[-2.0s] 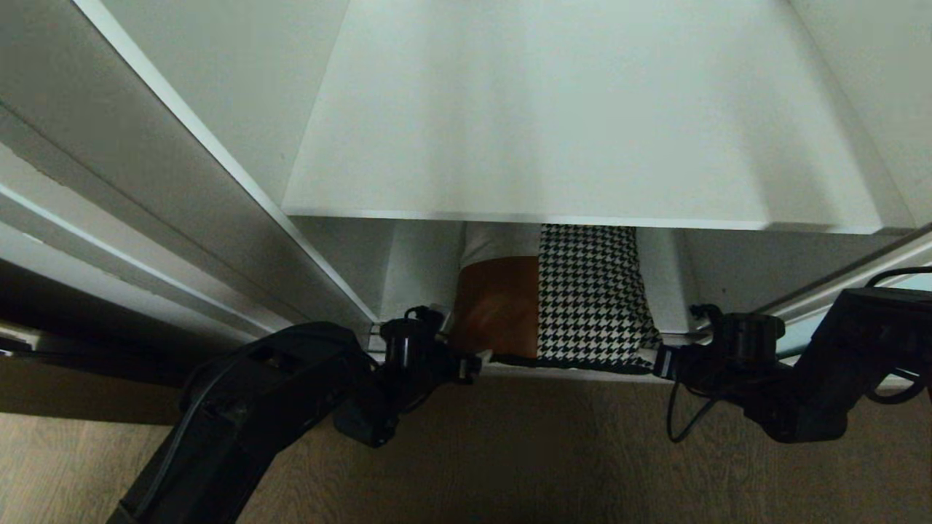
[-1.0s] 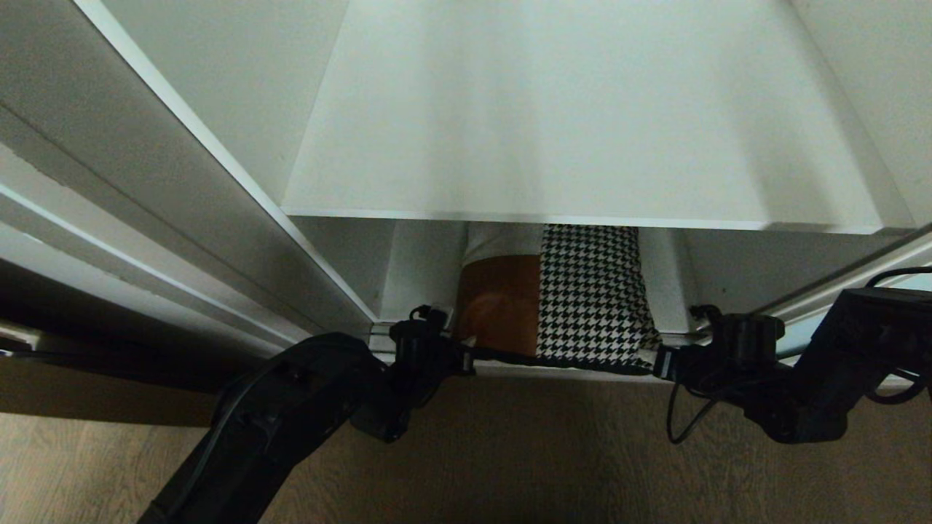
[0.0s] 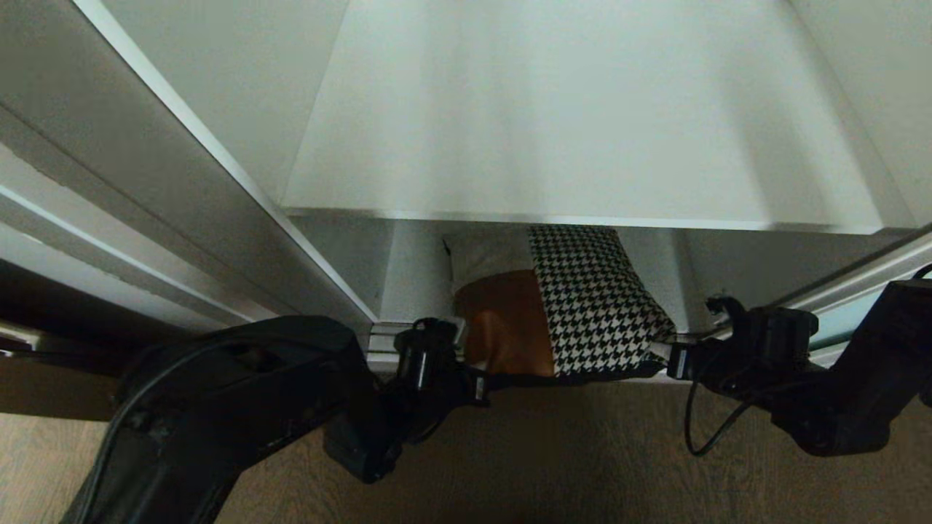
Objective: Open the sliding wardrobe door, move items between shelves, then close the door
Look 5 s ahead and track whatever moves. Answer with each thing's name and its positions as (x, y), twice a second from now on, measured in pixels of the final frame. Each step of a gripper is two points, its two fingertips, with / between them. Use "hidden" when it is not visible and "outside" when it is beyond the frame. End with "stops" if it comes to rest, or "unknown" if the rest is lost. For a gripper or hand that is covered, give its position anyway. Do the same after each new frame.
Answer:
brown and houndstooth cushion: (556, 306) (560, 328) (564, 352) (569, 371) (573, 384) (577, 401) (580, 417) (585, 424) stops
robot's left gripper: (477, 366)/(479, 367) (477, 370)/(480, 370) (464, 383)/(467, 384) (447, 387)/(450, 387) (440, 379)/(444, 380) (441, 385)/(445, 386) (443, 387)/(447, 387) (452, 391)/(456, 392) (452, 390)/(456, 391) (457, 374)/(461, 375) (462, 373)/(465, 374)
robot's right gripper: (652, 354)/(654, 354) (667, 359)/(669, 360) (680, 376)/(683, 376) (692, 359)/(694, 359) (705, 367)/(708, 368) (709, 412)/(711, 412) (702, 439)/(703, 438) (703, 441)/(705, 441) stops

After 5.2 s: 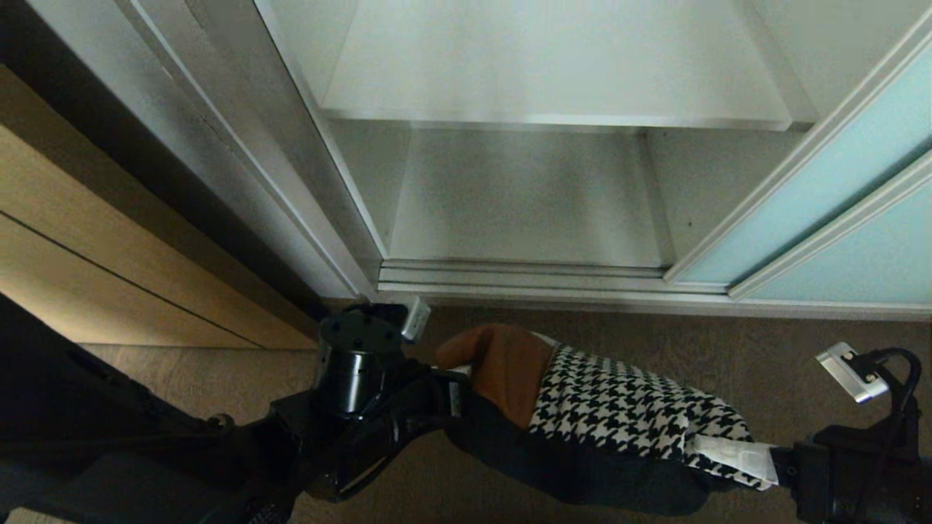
brown and houndstooth cushion: (591, 425) (588, 425) (587, 426) (585, 432) (585, 435) stops

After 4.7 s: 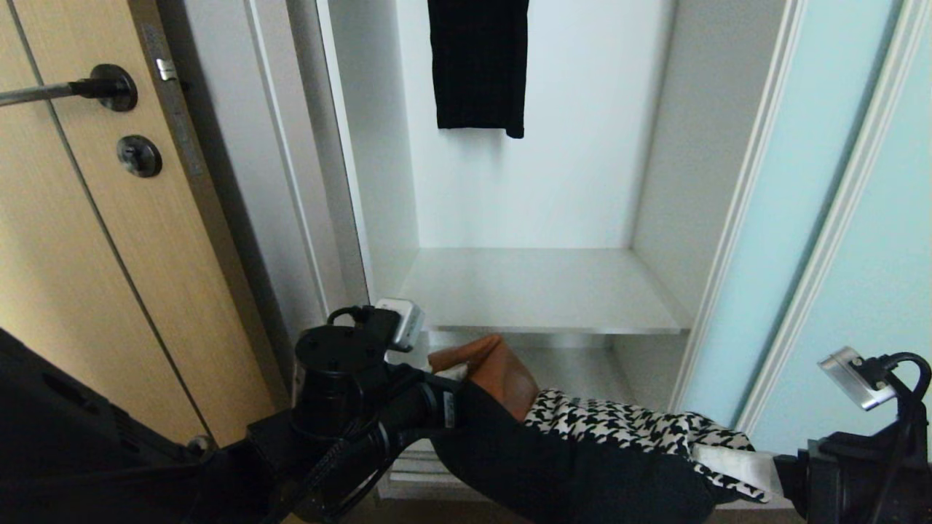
brown and houndstooth cushion: (582, 445) (587, 437) (580, 381) (569, 312) (543, 274) (518, 262) (511, 277) (512, 301) stops
robot's left gripper: (454, 366)/(457, 367) (454, 357)/(458, 358) (447, 328)/(451, 329) (442, 269)/(446, 269) (437, 229)/(441, 228) (435, 222)/(438, 222) (437, 272)/(440, 272) (426, 321)/(429, 321) stops
robot's right gripper: (698, 450)/(700, 450) (704, 444)/(705, 443) (709, 378)/(710, 378) (690, 266)/(692, 268) (646, 197)/(648, 198) (605, 203)/(607, 204) (601, 249)/(603, 250) (602, 284)/(604, 285) (601, 300)/(603, 300) (602, 306)/(604, 307) (600, 309)/(603, 310)

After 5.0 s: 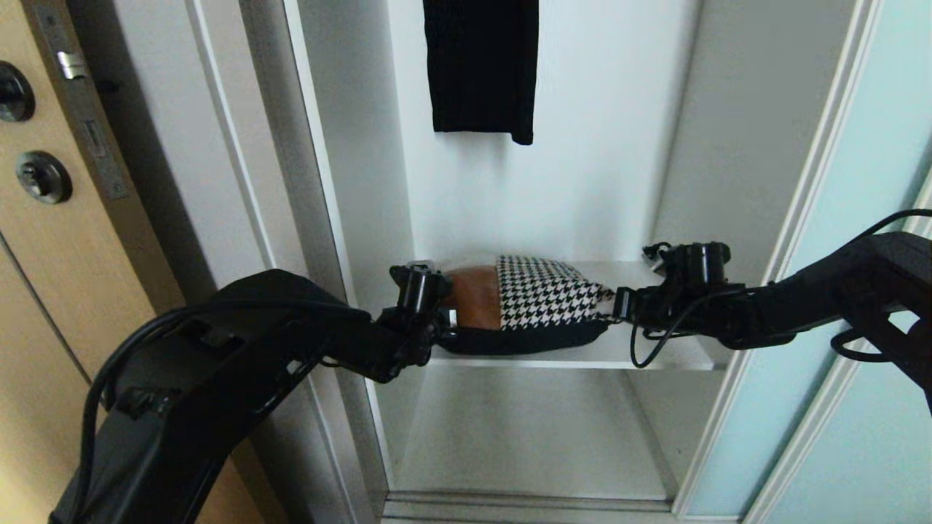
robot's left gripper: (428, 314)/(431, 314) (426, 313)/(429, 313) (417, 302)/(420, 302) (418, 307)/(421, 307) (406, 312)/(430, 309) (399, 308)/(440, 304) (402, 300)/(452, 296) (377, 288)/(438, 283) (330, 291)/(370, 289) (214, 325)/(216, 324) (8, 405)/(10, 404)
robot's right gripper: (600, 309)/(603, 310) (600, 310)/(602, 311) (598, 312)/(600, 312) (593, 316)/(596, 317) (594, 315)/(597, 316) (590, 314)/(602, 317) (587, 316)/(616, 323) (614, 310)/(654, 319) (662, 324)/(692, 330) (756, 370)/(757, 370) (820, 445)/(821, 445)

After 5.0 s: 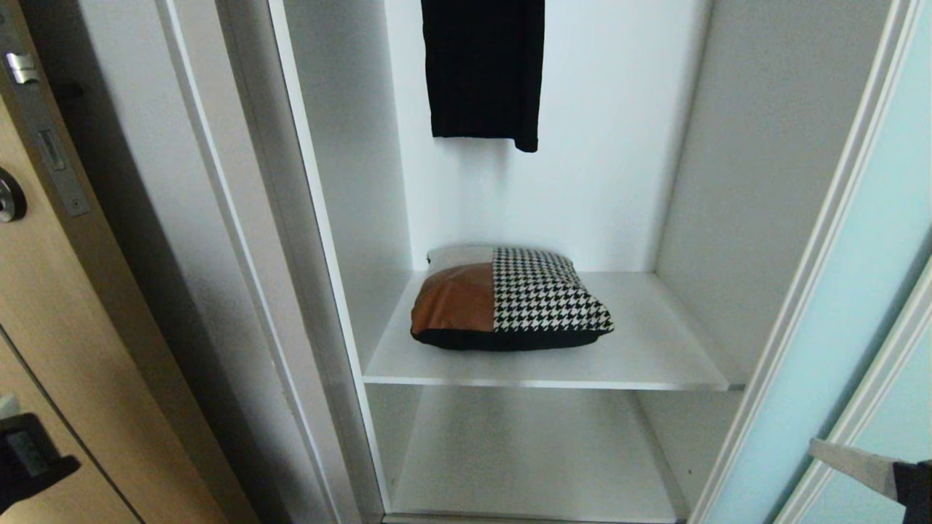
robot's left gripper: (8, 405)/(10, 404) outside outside outside stops
robot's right gripper: (820, 445)/(821, 445) (853, 494)/(854, 494) (869, 510)/(870, 510) outside outside outside outside outside outside outside outside

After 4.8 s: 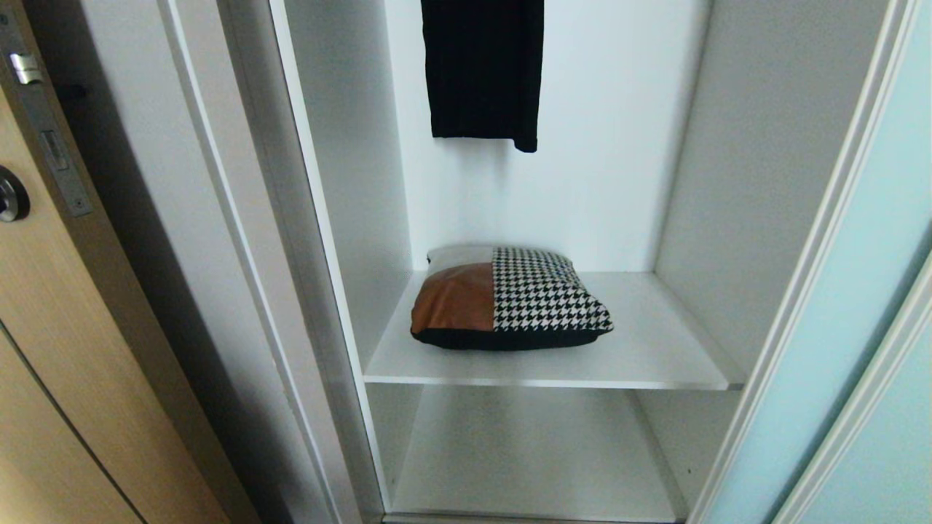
brown and houndstooth cushion: (508, 300) (508, 298) (507, 296) (503, 279) (502, 273) stops

